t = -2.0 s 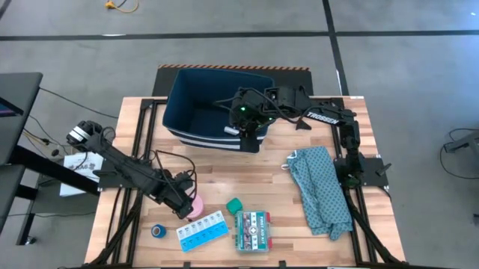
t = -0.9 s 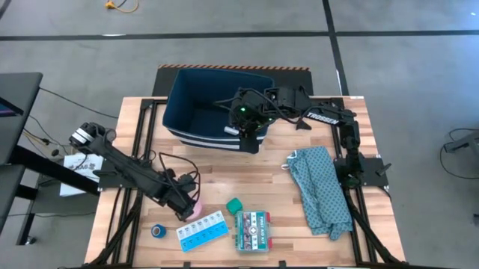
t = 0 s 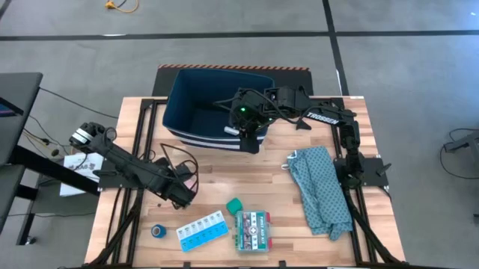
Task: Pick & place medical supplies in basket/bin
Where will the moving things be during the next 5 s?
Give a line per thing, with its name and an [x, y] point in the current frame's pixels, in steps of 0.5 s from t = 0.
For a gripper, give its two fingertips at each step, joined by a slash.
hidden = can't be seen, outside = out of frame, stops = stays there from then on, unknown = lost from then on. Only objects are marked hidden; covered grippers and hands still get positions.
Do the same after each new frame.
clear jar with pink lid: [186, 184] [188, 184] [187, 188] [184, 185] [186, 184] [186, 184] [186, 184] [186, 184] [190, 180] [191, 144] [198, 112]
robot's left gripper: [175, 183]/[175, 183] [180, 185]/[180, 185] [177, 192]/[178, 193] [172, 205]/[175, 210] [171, 202]/[174, 206] [174, 205]/[177, 209] [176, 203]/[179, 208] [175, 205]/[176, 205] [183, 197]/[183, 197] [189, 156]/[190, 156] [180, 95]/[181, 95]
robot's right gripper: [237, 137]/[237, 127] [237, 137]/[237, 127] [237, 137]/[237, 127] [235, 136]/[236, 126] [234, 136]/[235, 126] [233, 135]/[233, 125] [233, 134]/[234, 125] [233, 135]/[234, 125] [233, 135]/[234, 125] [240, 153]/[241, 144] [242, 167]/[242, 158]

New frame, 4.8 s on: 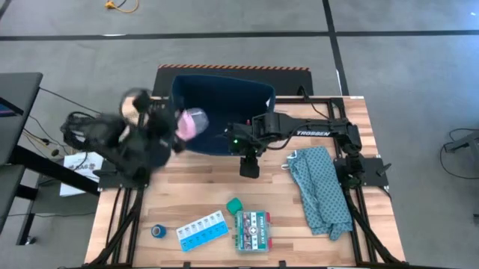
clear jar with pink lid: [192, 123] [208, 94] [210, 114] [210, 128] [215, 125] stops
robot's left gripper: [182, 110]/[183, 110] [194, 90]/[195, 91] [207, 104]/[207, 104] [203, 112]/[204, 113] [202, 107]/[204, 111] [206, 91]/[208, 95] [188, 155]/[189, 160] [162, 217]/[162, 222] [153, 237]/[154, 241] [156, 235]/[156, 239] [159, 234]/[159, 239]
robot's right gripper: [243, 165]/[243, 156] [237, 155]/[237, 146] [242, 155]/[241, 144] [245, 163]/[243, 152] [244, 161]/[242, 150] [248, 162]/[246, 151] [250, 163]/[248, 152] [247, 163]/[245, 152] [243, 161]/[241, 151] stops

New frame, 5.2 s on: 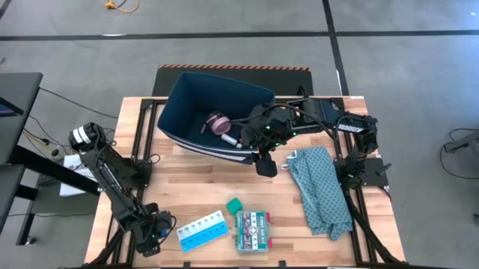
clear jar with pink lid: [218, 123] [218, 123] [218, 123] [218, 123] [215, 123] [205, 120] [206, 116] stops
blue tape roll: [160, 231] [174, 188] [187, 146] [202, 108] [210, 102] hidden hidden hidden hidden hidden [218, 120]
small white tube: [229, 139] [229, 139] [229, 139] [229, 139] [229, 139] hidden hidden [231, 128] stops
robot's left gripper: [159, 236]/[159, 237] [165, 235]/[165, 235] [183, 175]/[183, 176] [200, 115]/[200, 115] [212, 107]/[212, 108] [219, 121]/[219, 122] [218, 124]/[218, 128] [222, 115]/[222, 120] [209, 107]/[208, 114] [184, 143]/[180, 151] [192, 168]/[190, 175]
robot's right gripper: [243, 161]/[241, 150] [247, 162]/[246, 152] [253, 170]/[251, 159] [254, 177]/[251, 166] [254, 178]/[252, 167] [254, 178]/[252, 167] [254, 178]/[252, 167] [255, 178]/[253, 167] [260, 178]/[259, 167] [248, 193]/[246, 182] [237, 182]/[236, 172]

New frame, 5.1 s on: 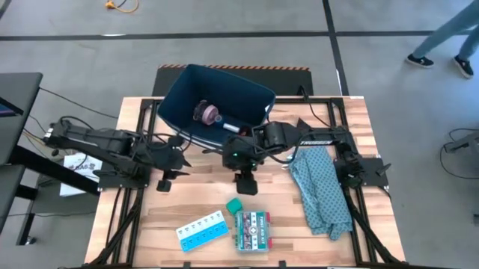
clear jar with pink lid: [206, 113] [206, 113] [206, 113] [203, 115] [198, 123] stops
small green container: [234, 205] [234, 205] [234, 205] [234, 205] hidden hidden hidden hidden hidden hidden [230, 141]
robot's left gripper: [192, 167]/[190, 173] [191, 163]/[190, 170] [192, 163]/[191, 170] [190, 164]/[189, 171] [190, 164]/[189, 171] [192, 170]/[190, 177] [191, 180]/[189, 187] stops
robot's right gripper: [234, 182]/[233, 172] [233, 182]/[233, 172] [226, 183]/[226, 174] [234, 204]/[231, 197] [240, 206]/[237, 200] [234, 221]/[227, 209] [238, 215]/[231, 205] [235, 212]/[228, 203] [238, 206]/[232, 199] [238, 188]/[234, 182] [228, 130]/[227, 121]

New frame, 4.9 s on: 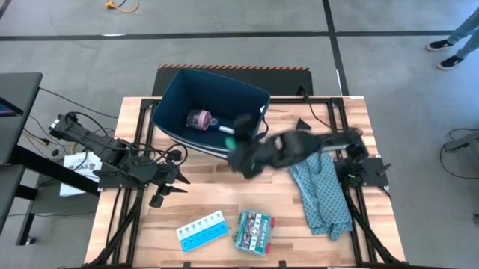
small green container: [231, 143] [226, 129] hidden hidden hidden hidden [238, 158] stops
small white tube: [227, 129] [227, 129] hidden hidden hidden hidden [230, 139] stops
robot's left gripper: [190, 185]/[187, 192] [191, 182]/[189, 189] [189, 181]/[187, 188] [190, 180]/[188, 187] [190, 177]/[189, 184] [190, 176]/[190, 183] [190, 176]/[190, 183] [192, 175]/[192, 182] [201, 191]/[200, 197] [203, 187]/[202, 194] [205, 185]/[204, 192]
robot's right gripper: [232, 143]/[230, 135] [226, 119]/[226, 112] [230, 138]/[229, 129] [231, 139]/[228, 128] [231, 133]/[227, 120] [234, 147]/[230, 133] [246, 154]/[243, 140] [261, 206]/[257, 190] [270, 220]/[265, 205] [287, 235]/[280, 222] [280, 255]/[271, 246]

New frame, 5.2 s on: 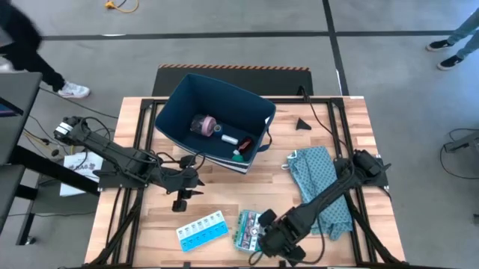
robot's right gripper: [278, 249]/[272, 241] [278, 253]/[271, 245] [276, 244]/[269, 237] [276, 239]/[268, 233] [277, 242]/[269, 237] [276, 238]/[268, 234] [277, 235]/[270, 232] [274, 233]/[267, 231] [274, 230]/[267, 229] [276, 231]/[269, 230] [269, 236]/[262, 234]

